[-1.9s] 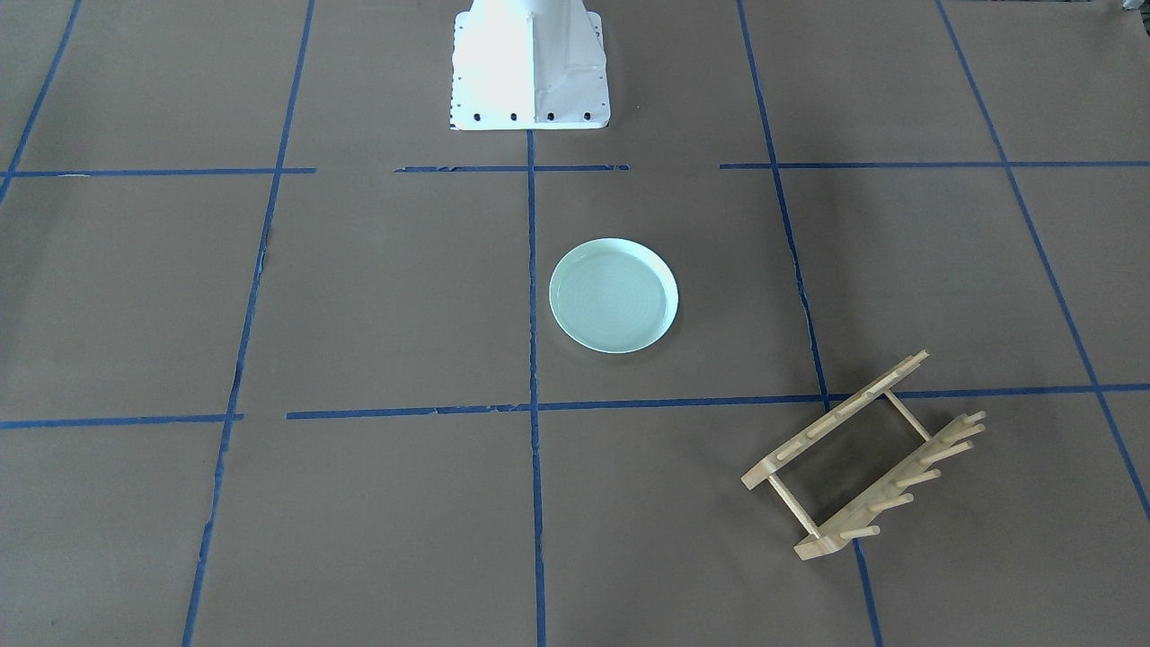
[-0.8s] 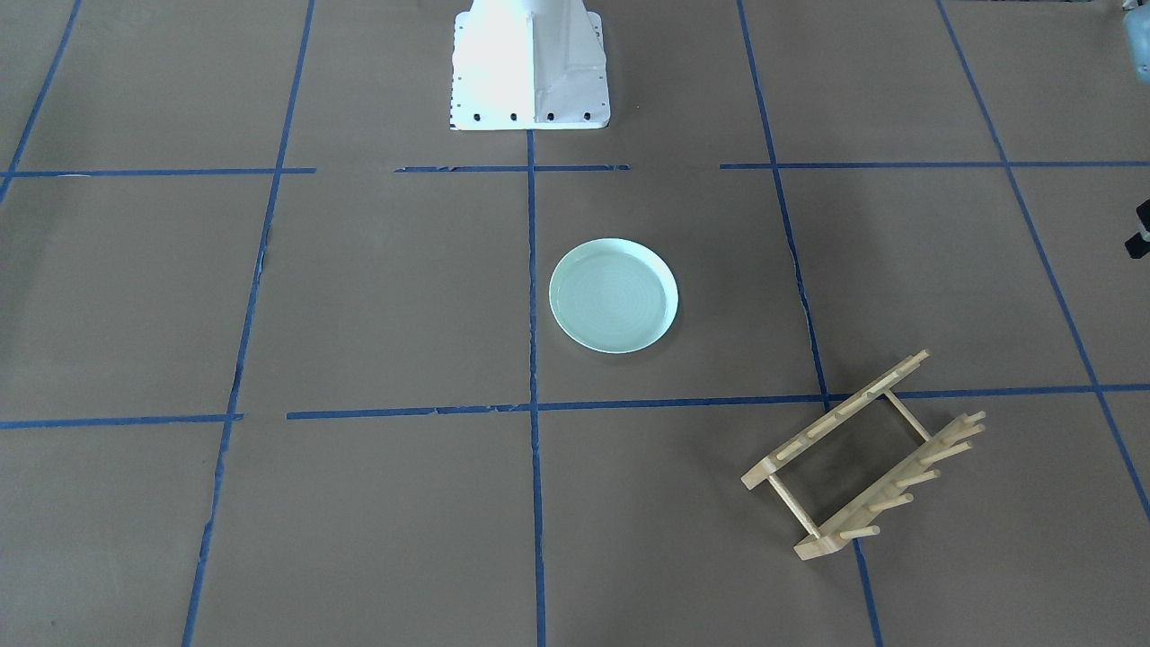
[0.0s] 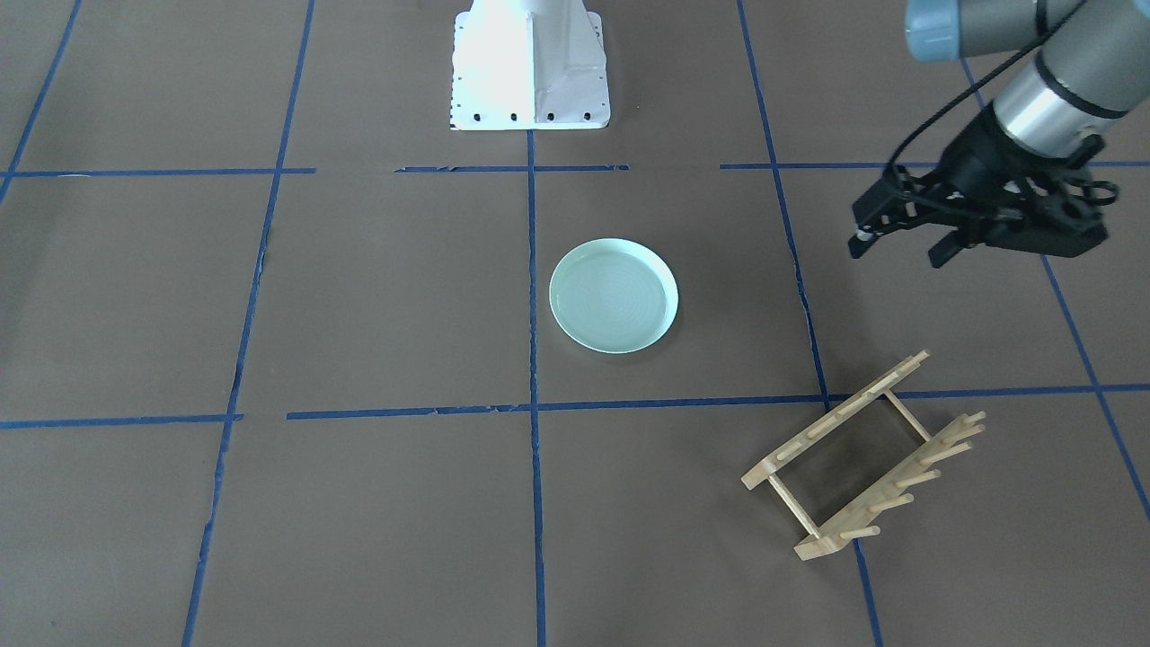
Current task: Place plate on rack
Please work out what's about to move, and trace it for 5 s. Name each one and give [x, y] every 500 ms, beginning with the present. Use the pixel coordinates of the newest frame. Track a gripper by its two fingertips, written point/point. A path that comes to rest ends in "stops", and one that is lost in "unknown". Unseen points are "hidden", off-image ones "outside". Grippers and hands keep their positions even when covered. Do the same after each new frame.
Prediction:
robot's left gripper: [924, 261]/[849, 251] [805, 241]/[733, 233] [708, 250]/[639, 251] [634, 271]/[569, 281] [606, 278]/[545, 290] [596, 288]/[537, 298] [590, 298]/[542, 306] [578, 301]/[548, 305] [571, 300]/[549, 303] [567, 299]/[550, 301] [562, 297]/[552, 298]

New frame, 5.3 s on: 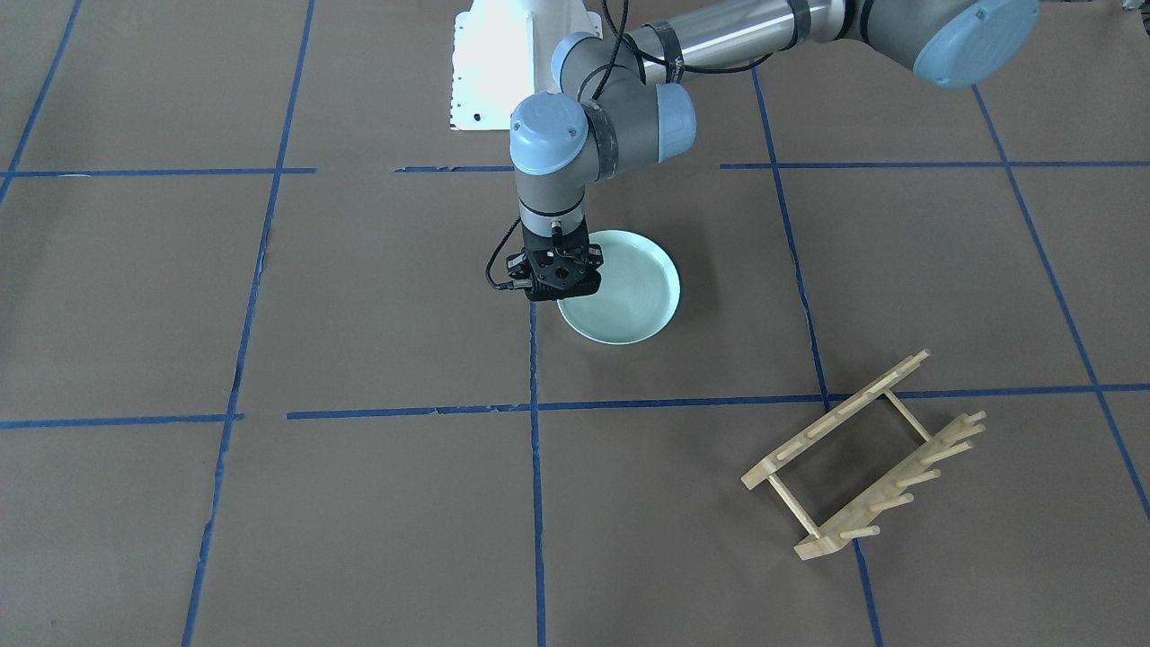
pale green plate: [616, 288] [683, 262] [749, 236] [769, 208] [780, 179] [829, 210] [897, 272] [932, 336] [933, 402] [929, 448] [914, 455]
robot's left gripper: [558, 295]/[556, 295] [578, 262]/[576, 262] [660, 234]/[657, 234] [731, 170]/[729, 170] [747, 131]/[745, 130] [786, 140]/[786, 138] [896, 188]/[896, 186] [955, 291]/[955, 290] [950, 383]/[950, 382] [948, 420]/[949, 420] [940, 440]/[940, 440]

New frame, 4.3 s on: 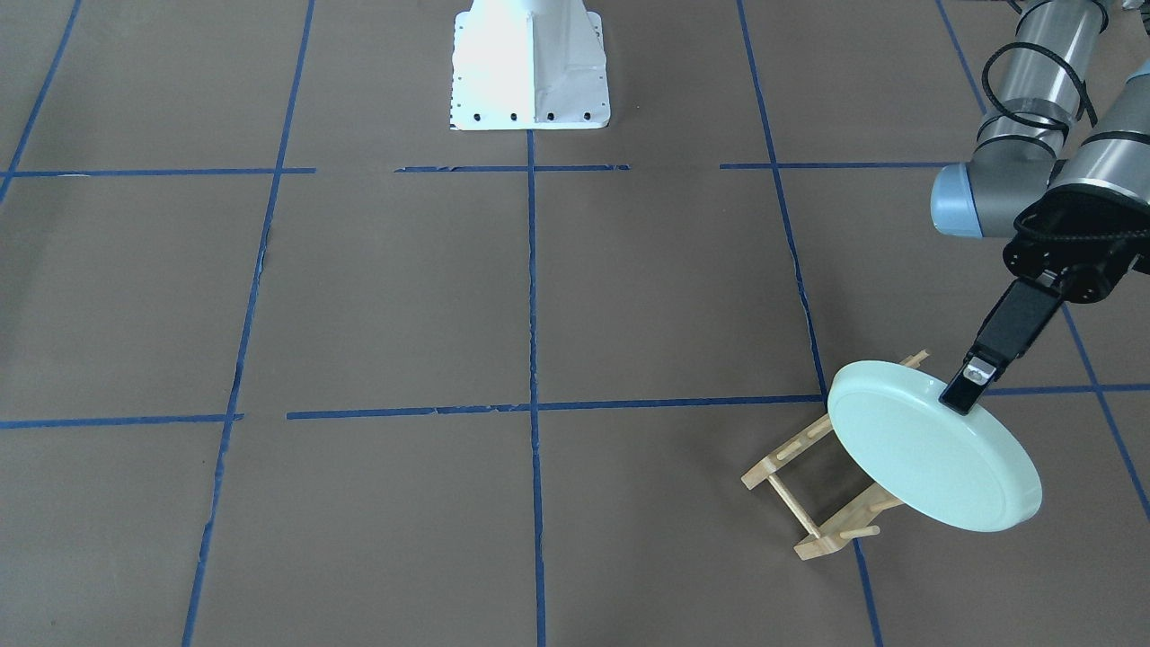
pale green plate: [934, 446] [919, 453] [904, 460] [892, 466] [887, 468] [881, 469] [870, 471] [860, 473] stops
robot's left gripper: [949, 411]/[950, 411] [944, 434]/[944, 433] [929, 445]/[929, 445] [891, 440]/[891, 440] [883, 438]/[882, 438] [887, 449]/[887, 449] [887, 456]/[887, 456] [897, 456]/[888, 449] [936, 451]/[904, 433] [1026, 436]/[964, 420] [1127, 391]/[1047, 378]

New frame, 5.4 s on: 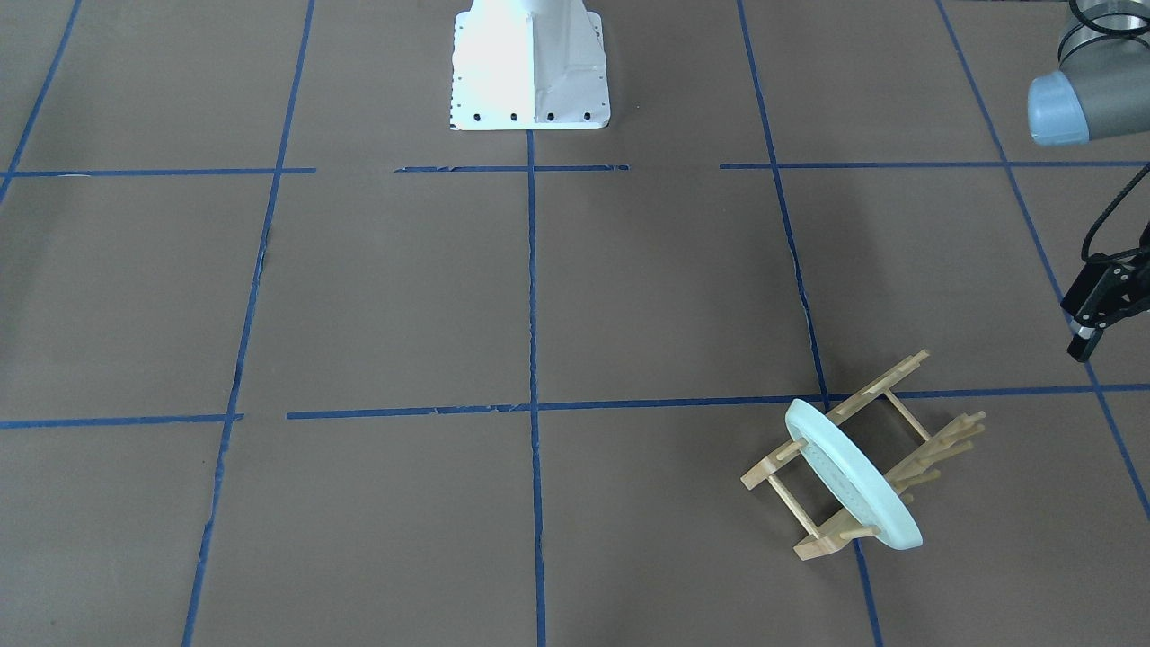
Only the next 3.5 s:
robot's left gripper: outside/[1110, 347] outside outside outside outside stops

